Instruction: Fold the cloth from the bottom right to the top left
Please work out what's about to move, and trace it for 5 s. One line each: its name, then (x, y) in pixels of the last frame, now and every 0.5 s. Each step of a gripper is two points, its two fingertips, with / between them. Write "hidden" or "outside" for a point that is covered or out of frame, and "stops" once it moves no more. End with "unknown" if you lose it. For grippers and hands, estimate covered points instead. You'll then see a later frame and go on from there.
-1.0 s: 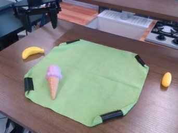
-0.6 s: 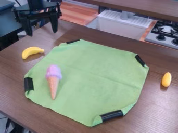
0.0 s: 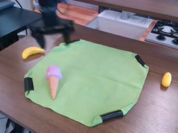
green cloth: (87, 81) (87, 81) (87, 81) (87, 81) (87, 81) (87, 81) (88, 80) (85, 81) (81, 82) (75, 83) (68, 81)
black robot gripper: (43, 49)/(68, 44) (80, 53)/(103, 51) (105, 56)/(126, 53) (120, 59)/(140, 56) (128, 62)/(148, 59) (130, 66)/(145, 64) (134, 65)/(140, 64) (120, 57)/(125, 55) (101, 50)/(106, 49) (74, 47)/(79, 45) (55, 48)/(60, 46)

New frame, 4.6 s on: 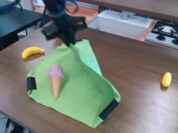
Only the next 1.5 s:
green cloth: (73, 83) (67, 81) (62, 80) (60, 83)
black robot gripper: (68, 47)/(74, 45) (51, 48)/(57, 46) (36, 51)/(42, 49) (26, 54)/(33, 53)

